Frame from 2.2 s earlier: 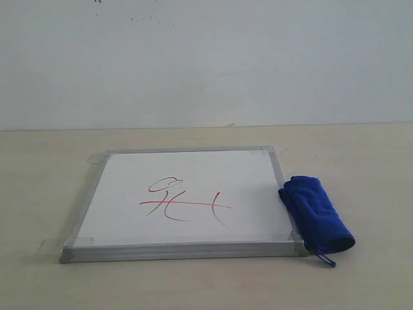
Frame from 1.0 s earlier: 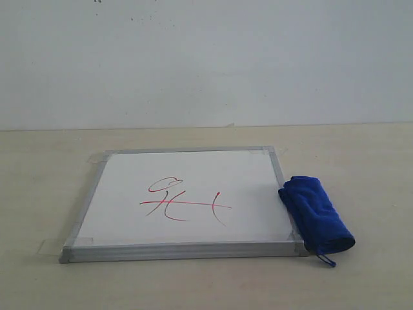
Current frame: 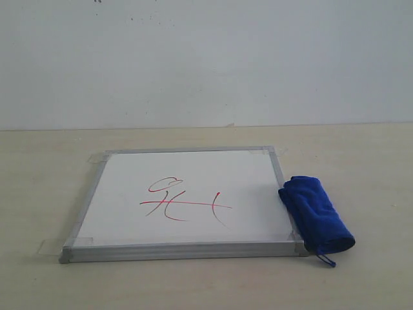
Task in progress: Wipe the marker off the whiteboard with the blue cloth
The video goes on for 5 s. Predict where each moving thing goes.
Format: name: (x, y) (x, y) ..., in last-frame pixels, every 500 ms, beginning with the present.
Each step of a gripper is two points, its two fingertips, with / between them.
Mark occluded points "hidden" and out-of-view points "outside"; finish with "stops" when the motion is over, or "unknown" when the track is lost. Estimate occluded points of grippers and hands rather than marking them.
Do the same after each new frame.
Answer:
blue cloth: (317, 215) (317, 215) (317, 215) (317, 215) (317, 215) (317, 215) (317, 215) (317, 215) (317, 216) (319, 217) (317, 193)
robot's right gripper: outside outside outside outside (339, 128)/(339, 128) (300, 176)/(309, 174) (299, 200)/(332, 192) (299, 213)/(330, 205) (295, 222)/(325, 214) (304, 220)/(316, 217) (306, 195)/(318, 193)

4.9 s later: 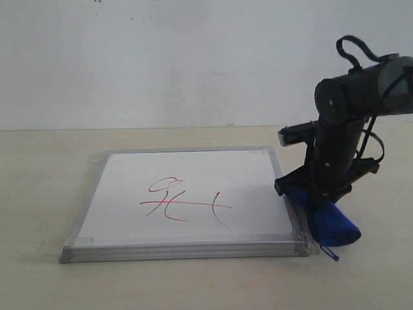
blue cloth: (322, 212) (283, 175) (243, 195) (225, 206) (220, 205) (214, 203) (219, 196) (227, 188) (228, 183) (217, 190) (222, 191)
robot's right gripper: (308, 213)/(320, 211) (278, 159)/(290, 158) (218, 206)/(226, 202) (201, 234)/(207, 225) (268, 204)/(276, 198) (223, 204)/(232, 199) (212, 197)/(221, 191) (204, 194)/(212, 190) (232, 179)/(241, 174) (198, 194)/(206, 189) (214, 195)/(222, 190)

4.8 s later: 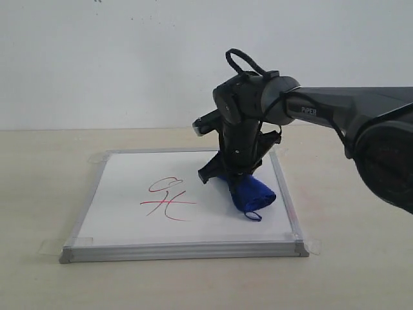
blue cloth: (244, 183) (202, 198) (190, 202) (186, 198) (176, 196) (156, 198) (191, 192) (167, 192) (172, 190) (145, 199) (158, 194)
robot's right gripper: (232, 184)/(240, 179) (180, 213)/(186, 205) (203, 198)/(211, 191) (142, 228)/(149, 221) (183, 194)/(192, 188) (133, 205)/(143, 199) (198, 193)/(206, 186) (142, 194)/(151, 190) (178, 190)/(187, 184) (101, 214)/(110, 206) (170, 193)/(179, 188)

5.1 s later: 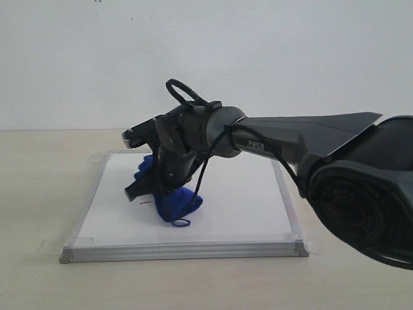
blue cloth: (167, 191) (152, 192) (154, 201) (145, 198) (168, 185) (144, 185) (154, 185) (161, 182) (135, 182) (140, 179) (144, 175)
robot's right gripper: (157, 194)/(166, 189) (140, 196)/(150, 192) (137, 205)/(146, 201) (128, 206)/(138, 202) (171, 185)/(179, 180) (129, 186)/(138, 182) (148, 187)/(157, 182) (161, 184)/(170, 179) (136, 181)/(146, 177) (168, 182)/(176, 176) (144, 176)/(153, 172)

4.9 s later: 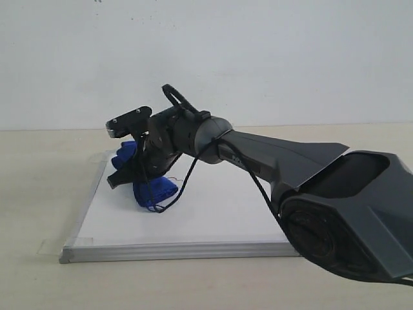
blue cloth: (145, 176) (143, 172) (141, 167) (174, 174) (166, 176) (166, 175) (162, 178) (179, 178) (184, 172) (156, 174) (129, 192)
robot's right gripper: (135, 177)/(144, 172) (183, 176)/(191, 170) (132, 165)/(141, 160) (164, 173)/(172, 167) (158, 179)/(166, 174) (153, 181)/(162, 176) (137, 187)/(146, 182) (180, 182)/(188, 177) (179, 174)/(188, 170) (142, 178)/(151, 173) (109, 208)/(116, 202)

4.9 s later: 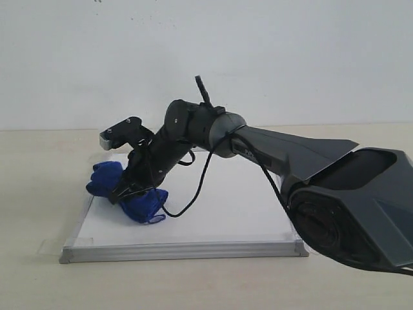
blue cloth: (127, 192) (137, 191) (148, 189) (224, 189) (309, 192) (372, 198) (344, 206) (325, 198) (321, 194) (316, 203) (315, 208)
robot's right gripper: (116, 200)/(123, 194) (98, 204)/(107, 200) (133, 193)/(142, 189) (192, 189)/(199, 182) (249, 187)/(256, 177) (386, 213)/(400, 207) (332, 202)/(345, 201) (311, 197)/(322, 195) (309, 192)/(320, 190) (308, 211)/(319, 209) (303, 206)/(314, 204)

